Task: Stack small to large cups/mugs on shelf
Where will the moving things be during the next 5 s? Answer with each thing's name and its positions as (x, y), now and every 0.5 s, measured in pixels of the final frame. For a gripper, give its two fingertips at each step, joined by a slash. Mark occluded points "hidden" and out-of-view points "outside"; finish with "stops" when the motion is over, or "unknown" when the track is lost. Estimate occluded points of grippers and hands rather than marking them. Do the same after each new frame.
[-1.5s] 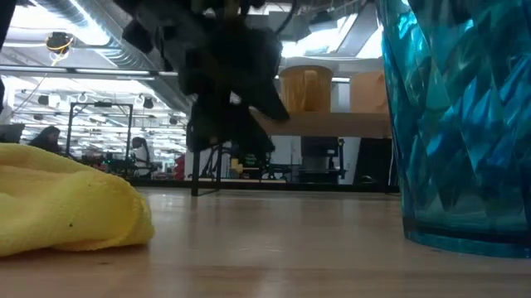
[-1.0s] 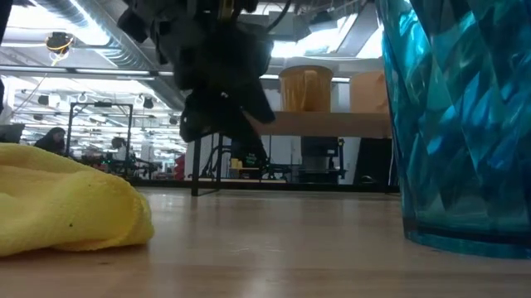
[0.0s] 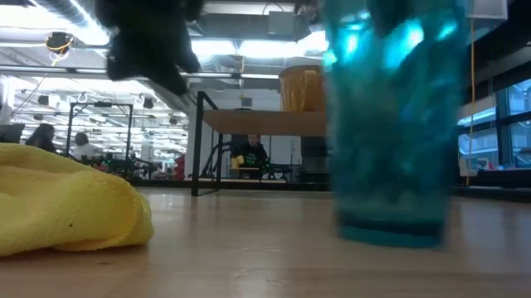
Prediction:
teal faceted tumbler: (392, 109) (344, 112) (295, 114) (260, 116) (245, 116) (245, 116) (245, 116) (245, 116) (245, 116) (246, 114) (245, 80)
robot's left gripper: (185, 93)/(193, 74) (139, 51)/(146, 26) (127, 48)/(135, 22) (130, 54)/(139, 30) (130, 54)/(139, 30) (149, 32)/(151, 3) outside (209, 20)/(177, 16) (210, 29)/(176, 28) (217, 67)/(186, 69) (207, 68)/(205, 68)
robot's right gripper: (379, 33)/(379, 33) (294, 67)/(294, 67) (270, 53)/(270, 53) (282, 64)/(282, 66) (256, 47)/(260, 55) (253, 27)/(256, 35) outside outside outside outside outside

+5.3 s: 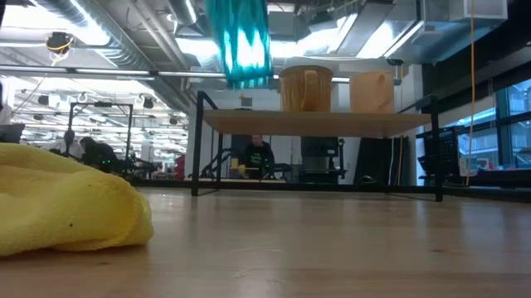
teal faceted tumbler: (241, 32) (244, 49) (244, 60) (239, 64) (237, 67) stops
robot's left gripper: outside (239, 24)/(239, 24) (237, 41)/(237, 41) (237, 41)/(237, 41) (238, 40)/(238, 38) (236, 39)/(236, 37) (241, 39)/(241, 38) (243, 25)/(243, 23) outside outside outside

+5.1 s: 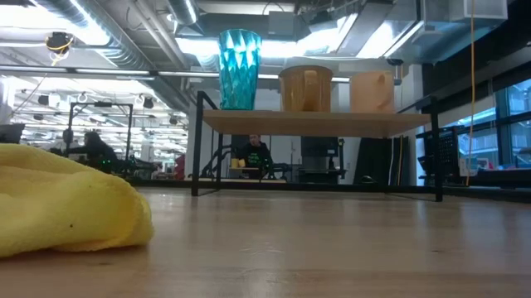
robot's left gripper: outside outside outside (117, 43)/(111, 36) (123, 101)/(120, 96) stops
robot's right gripper: outside outside outside outside outside outside/(514, 19) stops

